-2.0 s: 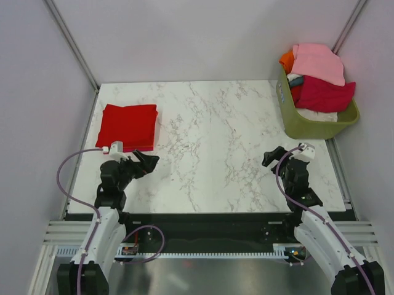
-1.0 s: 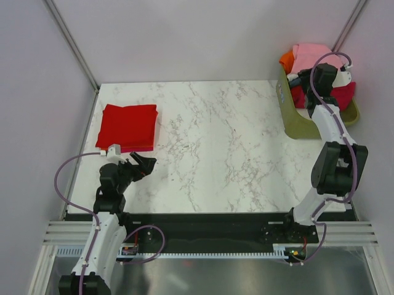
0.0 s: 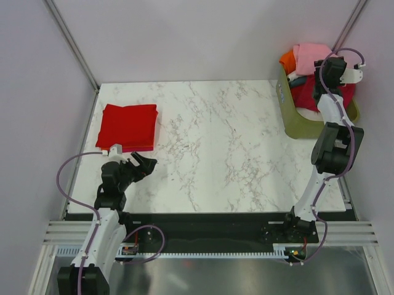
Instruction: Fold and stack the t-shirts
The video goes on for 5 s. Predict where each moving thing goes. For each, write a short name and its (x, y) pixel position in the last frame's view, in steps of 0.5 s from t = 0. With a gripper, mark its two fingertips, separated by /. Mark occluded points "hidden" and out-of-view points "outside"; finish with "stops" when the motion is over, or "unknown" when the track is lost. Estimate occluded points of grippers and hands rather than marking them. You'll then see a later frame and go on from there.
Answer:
pink t-shirt: (317, 63) (317, 63) (317, 63) (314, 63) (263, 61) (216, 105) (208, 144) stops
robot's left gripper: (143, 167)/(155, 160) (143, 166)/(155, 160) (143, 166)/(155, 160) (143, 166)/(155, 160) (143, 166)/(155, 160) (143, 165)/(156, 159) (157, 168)/(169, 164) (175, 158)/(186, 155) (179, 158)/(189, 155) (182, 159)/(190, 157) (186, 158)/(186, 158)
robot's right gripper: (321, 62)/(323, 76) (328, 56)/(329, 70) (324, 67)/(324, 72) (325, 61)/(325, 61) (269, 28)/(269, 28) (254, 125)/(262, 134) (223, 149)/(233, 149) (203, 150)/(213, 148) (204, 149)/(213, 148) (196, 161)/(203, 159) (208, 153)/(208, 153)

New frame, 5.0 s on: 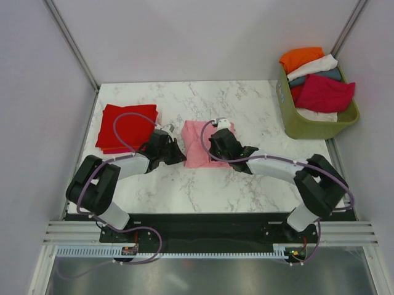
pink t-shirt: (209, 144) (219, 147) stops
robot's left gripper: (186, 158)/(186, 158) (175, 153)/(175, 153) (166, 156)/(167, 156) (168, 146)/(183, 141) (182, 122)/(196, 119) (190, 119)/(203, 117) (194, 123)/(204, 121) (199, 124)/(202, 124) (198, 126)/(198, 126) (195, 117)/(195, 117) (180, 118)/(180, 118)
robot's right gripper: (210, 151)/(210, 151) (263, 146)/(265, 148) (248, 142)/(254, 144) (235, 132)/(243, 134) (234, 126)/(241, 128) (235, 129)/(242, 130) (232, 129)/(241, 130) (232, 129)/(241, 131) (233, 129)/(241, 131) (243, 127)/(243, 127) (272, 128)/(272, 128)

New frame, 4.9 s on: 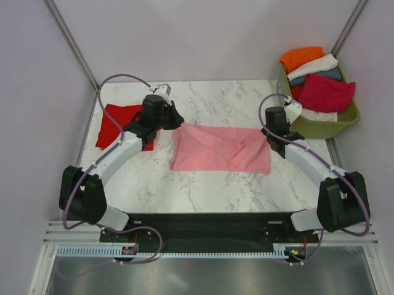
pink t-shirt: (220, 149) (211, 150) (208, 160) (207, 162) (207, 162) (207, 162) (207, 162) (207, 162) (207, 162) (207, 162) (212, 157)
robot's left gripper: (182, 119)/(182, 119) (144, 127)/(144, 127) (147, 147)/(147, 147) (152, 159)/(152, 159) (152, 160)/(152, 160) (152, 162)/(152, 162) (153, 162)/(153, 162) (154, 161)/(154, 161) (154, 160)/(154, 160) (154, 160)/(154, 160) (155, 157)/(155, 157)
robot's right gripper: (270, 127)/(270, 127) (291, 156)/(291, 156) (271, 152)/(280, 158) (224, 151)/(233, 151) (215, 159)/(224, 157) (217, 157)/(224, 155) (221, 155)/(221, 155) (228, 142)/(229, 142) (228, 149)/(233, 148) (220, 151)/(226, 150) (227, 141)/(227, 141)

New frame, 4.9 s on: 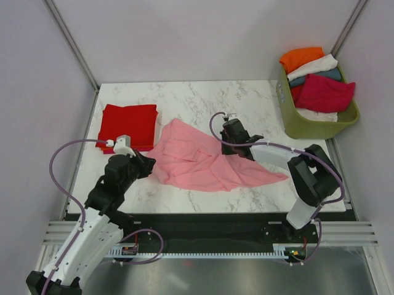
pink t-shirt: (207, 162) (226, 146) (185, 139) (222, 185) (215, 115) (204, 82) (210, 105) (216, 124) (219, 131) (219, 136) (219, 136)
robot's left gripper: (154, 159)/(154, 159) (148, 114)/(148, 114) (63, 111)/(63, 111) (139, 94)/(139, 94) (157, 31)/(157, 31) (155, 57)/(155, 57) (171, 131)/(171, 131) (159, 141)/(159, 141) (150, 145)/(150, 145) stops
robot's right gripper: (223, 149)/(223, 149) (259, 105)/(259, 105) (356, 111)/(356, 111) (309, 100)/(309, 100) (295, 54)/(295, 54) (284, 93)/(284, 93) (274, 142)/(274, 142) (286, 150)/(286, 150) (275, 156)/(283, 162) (273, 162)/(278, 166) (274, 171)/(280, 175)

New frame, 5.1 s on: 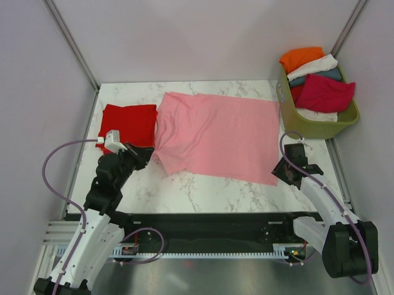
pink t-shirt: (219, 136) (219, 136) (219, 136) (218, 133) (217, 128) (218, 123) stops
robot's left gripper: (152, 147)/(152, 147) (152, 147)/(152, 147) (152, 147)/(152, 147) (154, 144)/(154, 144) (156, 125)/(156, 125) (162, 108)/(162, 108) (162, 100)/(162, 100) (160, 97)/(160, 97) (162, 98)/(170, 94) (160, 112)/(166, 109) (162, 122)/(162, 122)
robot's right gripper: (274, 173)/(281, 177) (271, 179)/(278, 183) (274, 182)/(274, 182) (278, 165)/(278, 165) (280, 146)/(280, 146) (283, 137)/(283, 137) (280, 134)/(280, 134) (279, 133)/(279, 133) (279, 128)/(283, 132) (266, 127)/(270, 130) (263, 133)/(267, 135)

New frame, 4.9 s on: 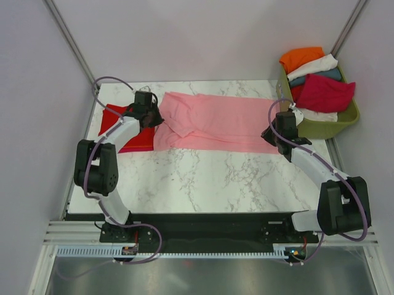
stack of folded red t-shirts: (127, 128) (127, 128) (119, 129) (113, 130) (108, 132) stops
robot's left gripper: (162, 121)/(162, 121) (158, 123)/(158, 123) (149, 127)/(149, 127) (140, 132)/(141, 131) (152, 135)/(158, 131) (154, 150)/(161, 143) (153, 149)/(158, 143) (152, 152)/(157, 146) (155, 152)/(159, 147) (156, 146)/(156, 146) (145, 141)/(145, 141)
robot's right gripper: (263, 133)/(267, 135) (263, 134)/(267, 137) (263, 135)/(267, 137) (270, 142)/(275, 146) (279, 151)/(282, 156) (278, 148)/(282, 156) (278, 151)/(279, 154) (282, 153)/(282, 153) (282, 154)/(282, 154) (283, 154)/(283, 154) (288, 148)/(288, 148)

